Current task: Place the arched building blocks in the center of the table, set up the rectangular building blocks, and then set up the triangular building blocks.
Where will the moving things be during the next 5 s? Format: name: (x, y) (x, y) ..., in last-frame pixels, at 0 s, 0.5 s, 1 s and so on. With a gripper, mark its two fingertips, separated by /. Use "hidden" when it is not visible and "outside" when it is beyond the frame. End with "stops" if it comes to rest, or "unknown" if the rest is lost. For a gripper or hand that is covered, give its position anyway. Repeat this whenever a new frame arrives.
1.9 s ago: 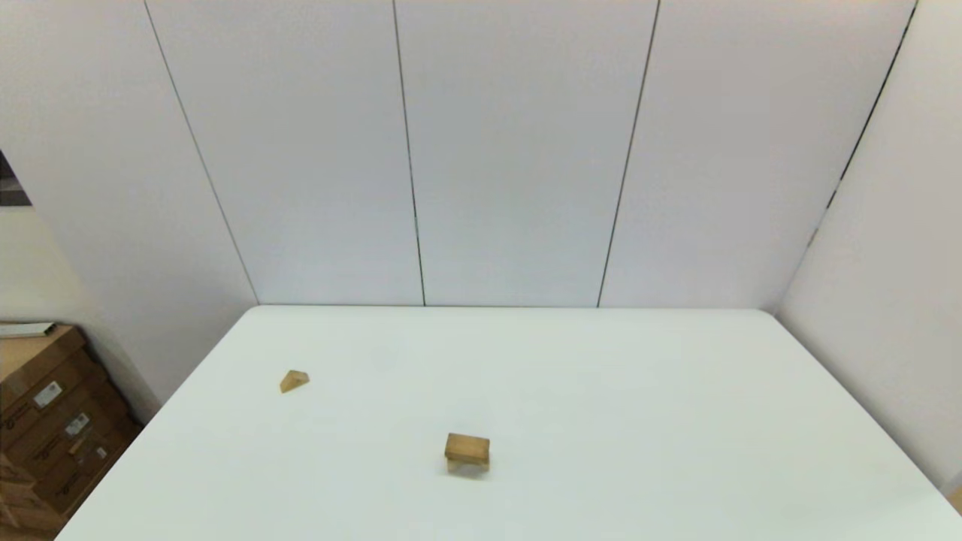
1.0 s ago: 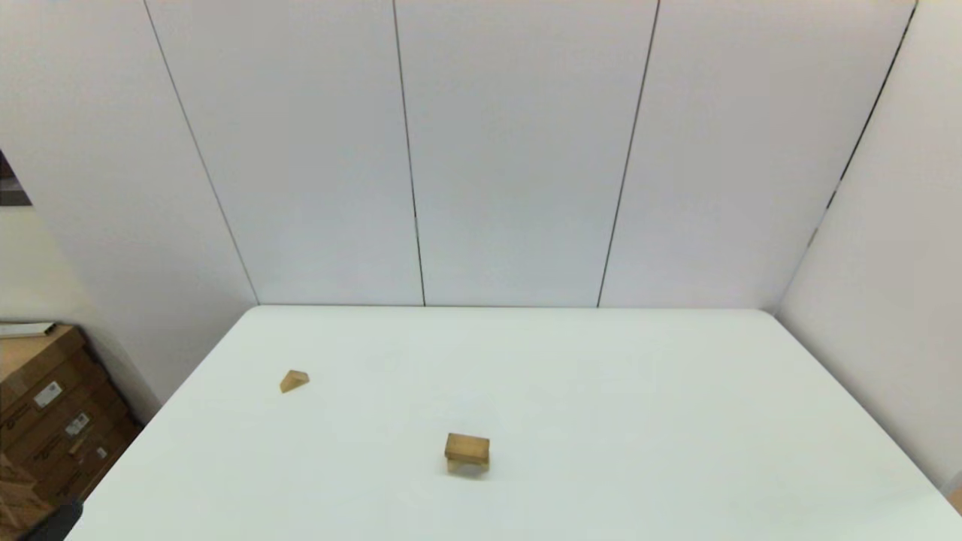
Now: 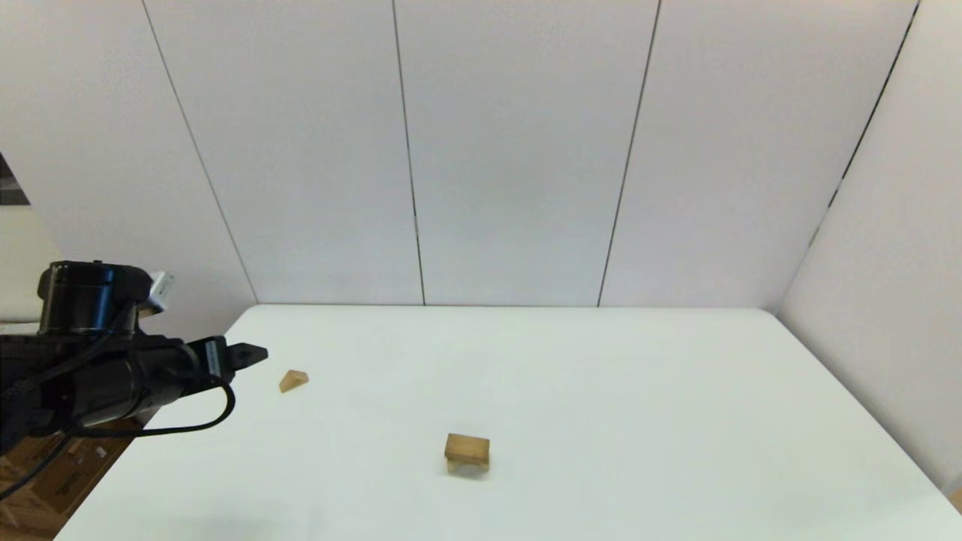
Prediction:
robot's left gripper: (186, 382)/(258, 360) (182, 375)/(247, 371) (207, 369)/(256, 382) (231, 352)/(266, 378) (249, 355)/(277, 386) (271, 354)/(296, 385) (276, 359)/(299, 389) (276, 368)/(299, 396) (279, 366)/(301, 394) (280, 365)/(303, 392) (289, 369)/(302, 384)

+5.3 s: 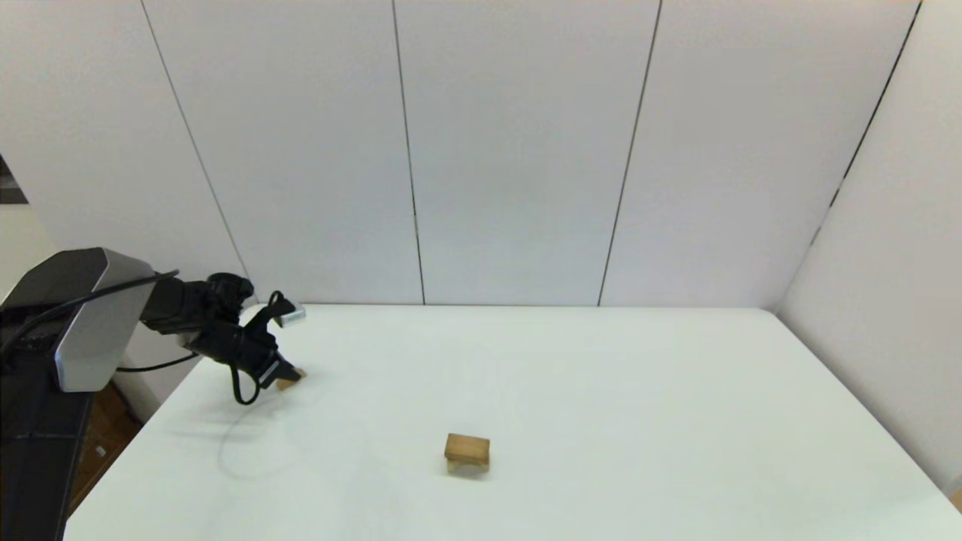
triangular wooden block: (290, 379) (326, 357) (399, 340) (475, 366) (474, 396) (475, 420) (476, 434) (470, 439) stops
robot's left gripper: (294, 373)/(298, 378) (301, 364)/(305, 370) (395, 334)/(399, 342) (478, 356)/(480, 366) (482, 395)/(483, 406) (477, 416)/(477, 428) (481, 432)/(481, 445) (471, 433)/(472, 445) stops

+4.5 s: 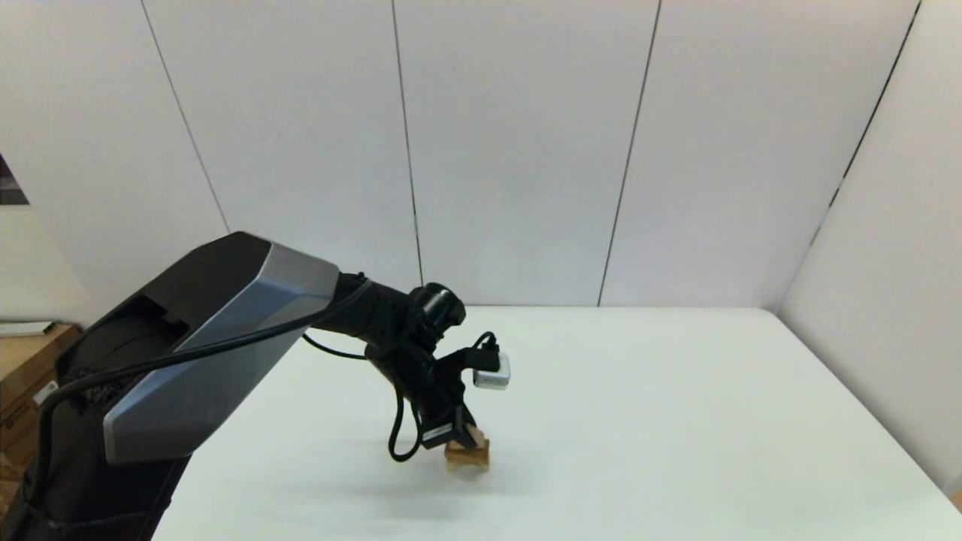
robot's left gripper: (470, 432)/(470, 444) (471, 431)/(472, 444) (470, 422)/(472, 456) (474, 388)/(478, 437) (437, 290)/(454, 347) (268, 231)/(302, 312) outside outside outside outside outside

